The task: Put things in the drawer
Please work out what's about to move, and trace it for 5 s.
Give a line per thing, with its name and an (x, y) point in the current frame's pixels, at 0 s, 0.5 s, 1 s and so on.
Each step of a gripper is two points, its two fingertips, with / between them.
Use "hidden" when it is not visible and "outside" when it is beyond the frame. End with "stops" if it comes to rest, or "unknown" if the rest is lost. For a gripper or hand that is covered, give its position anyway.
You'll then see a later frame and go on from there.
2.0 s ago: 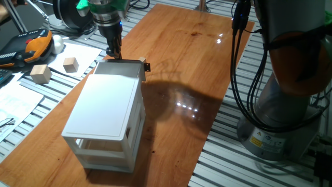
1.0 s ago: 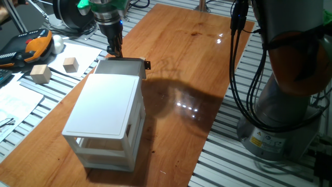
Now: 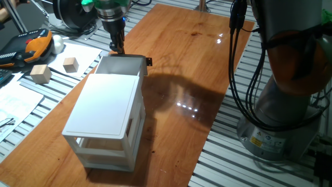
gripper: (121, 53)/(121, 52) (122, 52)/(122, 51) (123, 50)/(123, 49) (124, 50)/(124, 49) (123, 52)/(124, 48) (122, 52)/(126, 44) (126, 46)/(130, 39) (129, 43)/(131, 39) (133, 38)/(133, 38) stops

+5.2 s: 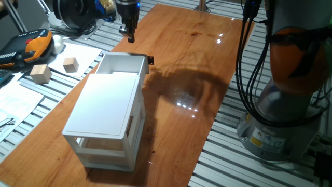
gripper: (131, 40)/(131, 40) (131, 40)/(131, 40) (131, 40)/(131, 40) (131, 40)/(131, 40) (131, 40)/(131, 40) (135, 36)/(135, 36) (139, 44)/(139, 44) (138, 46)/(138, 46) (136, 48)/(136, 48) (137, 52)/(137, 52) (139, 52)/(139, 52)

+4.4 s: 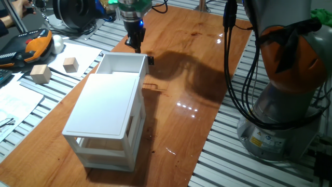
gripper: (137, 51)/(137, 51) (138, 52)/(138, 52) (140, 52)/(140, 52) (140, 52)/(140, 52) (141, 52)/(141, 52) (140, 52)/(140, 52) (139, 54)/(140, 53) (138, 56)/(141, 53) (138, 57)/(141, 54) (136, 59)/(142, 53) (136, 61)/(142, 55)

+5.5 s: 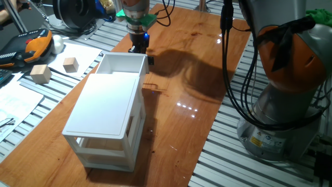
small wooden cube: hidden hidden hidden hidden (142, 50) (144, 46) (145, 46) (144, 46) (143, 42) (144, 38) (145, 34)
gripper: (136, 62)/(142, 56) (137, 63)/(142, 57) (138, 62)/(141, 58) (138, 56)/(141, 53) (139, 50)/(142, 46) (141, 46)/(144, 42) (141, 45)/(144, 41) (141, 45)/(144, 42) (140, 43)/(143, 40) (141, 37)/(145, 33) (142, 33)/(145, 30)

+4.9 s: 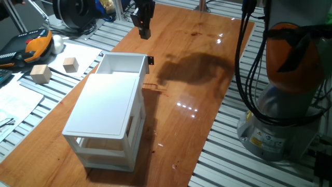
small wooden cube: (145, 34) (146, 34) (146, 34) (146, 34) (146, 34) (146, 34) (141, 35) (134, 37) (128, 50) (122, 60) (121, 63)
gripper: (142, 33)/(146, 30) (142, 33)/(146, 30) (143, 33)/(146, 30) (143, 34)/(146, 29) (143, 34)/(146, 29) (143, 33)/(146, 30) (138, 34)/(142, 30) (131, 36)/(135, 32) (124, 50)/(129, 46) (118, 59)/(123, 54) (116, 62)/(121, 57)

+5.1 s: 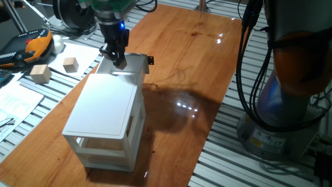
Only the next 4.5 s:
small wooden cube: (120, 63) (120, 68) (120, 70) (120, 71) (119, 73) (118, 75) stops
gripper: (116, 63)/(121, 58) (115, 67)/(120, 62) (115, 69)/(120, 64) (115, 71)/(120, 66) (113, 72)/(122, 63) (114, 63)/(124, 54) (120, 54)/(124, 50) (125, 42)/(125, 42) (126, 38)/(126, 38) (125, 38)/(125, 38)

